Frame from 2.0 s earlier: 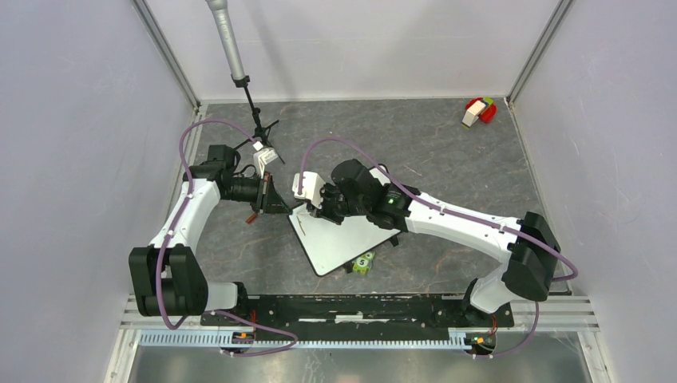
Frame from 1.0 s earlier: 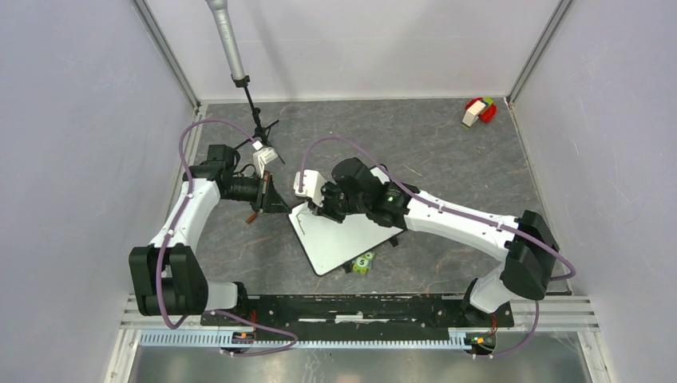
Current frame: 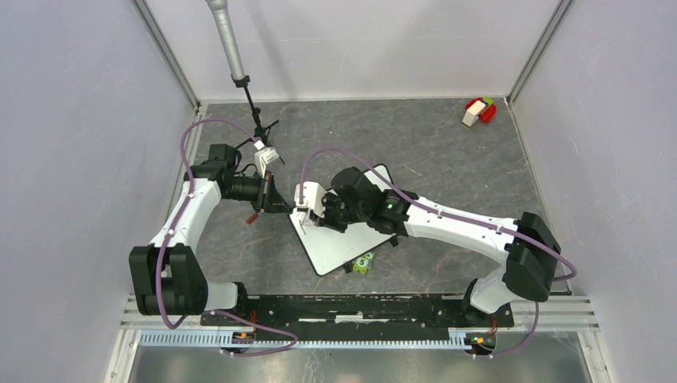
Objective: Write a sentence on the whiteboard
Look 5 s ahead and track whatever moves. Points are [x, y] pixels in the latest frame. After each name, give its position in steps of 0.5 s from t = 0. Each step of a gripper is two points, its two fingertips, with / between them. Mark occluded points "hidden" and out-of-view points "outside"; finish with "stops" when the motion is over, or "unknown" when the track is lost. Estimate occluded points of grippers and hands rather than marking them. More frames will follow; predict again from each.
white marker pen: [316, 223] [318, 225] [322, 225] [324, 221] [325, 219] [325, 221] [326, 221] [322, 211] [320, 215] [324, 214] [333, 209]
robot's right gripper: [317, 220]/[317, 218] [318, 221]/[318, 219] [325, 224]/[326, 222] [325, 219]/[326, 217] [326, 216]/[327, 214] [329, 222]/[329, 220] [326, 219]/[327, 217] [321, 210]/[322, 208] [323, 211]/[324, 209] [325, 213]/[325, 211] [331, 206]/[332, 204]

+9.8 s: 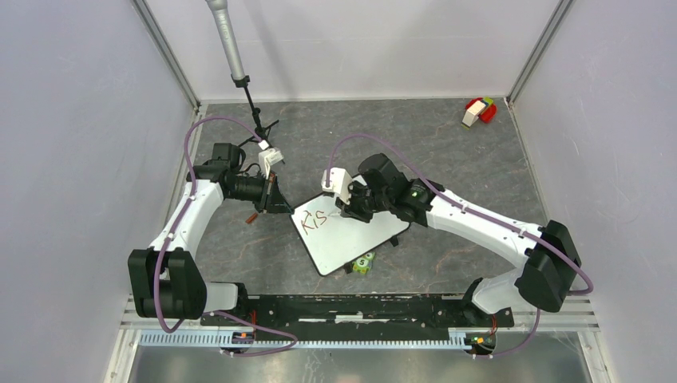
white marker pen: [343, 214] [346, 209] [342, 208] [343, 215] [347, 216] [352, 213] [357, 206] [360, 202] [359, 202] [358, 202] [356, 208]
robot's right gripper: [342, 212]/[342, 210] [347, 209]/[347, 207] [342, 203]/[342, 201] [342, 214]/[343, 212] [348, 214]/[348, 212] [351, 212]/[352, 210] [355, 205]/[356, 203] [359, 201]/[360, 199] [359, 200]/[359, 198] [358, 200]/[358, 198] [355, 205]/[356, 203]

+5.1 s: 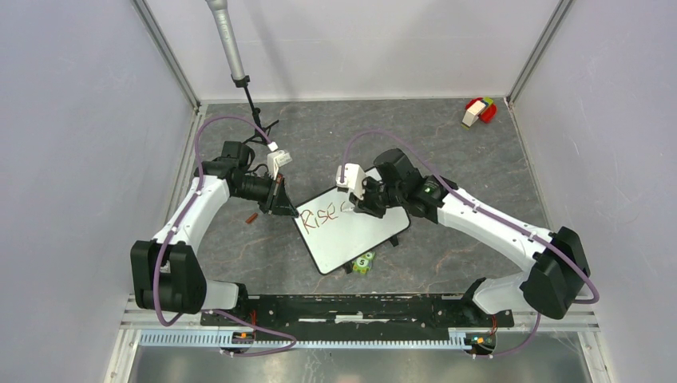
white marker pen: [355, 208] [358, 210] [359, 203] [361, 205] [365, 202] [363, 193] [362, 195] [364, 203] [365, 205] [363, 198] [366, 199]
robot's right gripper: [355, 207]/[356, 205] [358, 208]/[358, 207] [360, 198]/[360, 196] [360, 202]/[361, 200] [364, 202]/[364, 200] [362, 191]/[363, 189] [362, 192]/[362, 190] [364, 202]/[365, 200] [365, 204]/[365, 202] [363, 196]/[364, 194] [366, 196]/[366, 194]

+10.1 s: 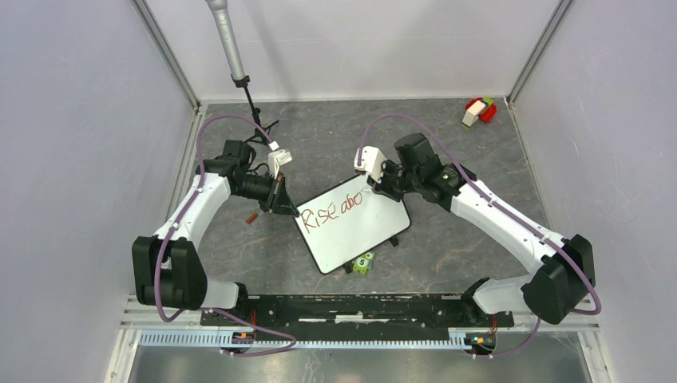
white marker pen: [374, 190] [377, 198] [378, 193] [378, 188] [381, 190] [383, 190] [387, 186] [385, 183] [385, 184] [388, 185] [390, 186]
robot's right gripper: [374, 189]/[375, 187] [378, 197]/[379, 195] [379, 192]/[380, 191] [378, 186]/[379, 185] [381, 188]/[381, 187] [383, 189]/[383, 187] [388, 184]/[388, 182] [385, 182]/[386, 181] [382, 186]/[383, 184] [386, 193]/[386, 191] [391, 186]/[391, 184]

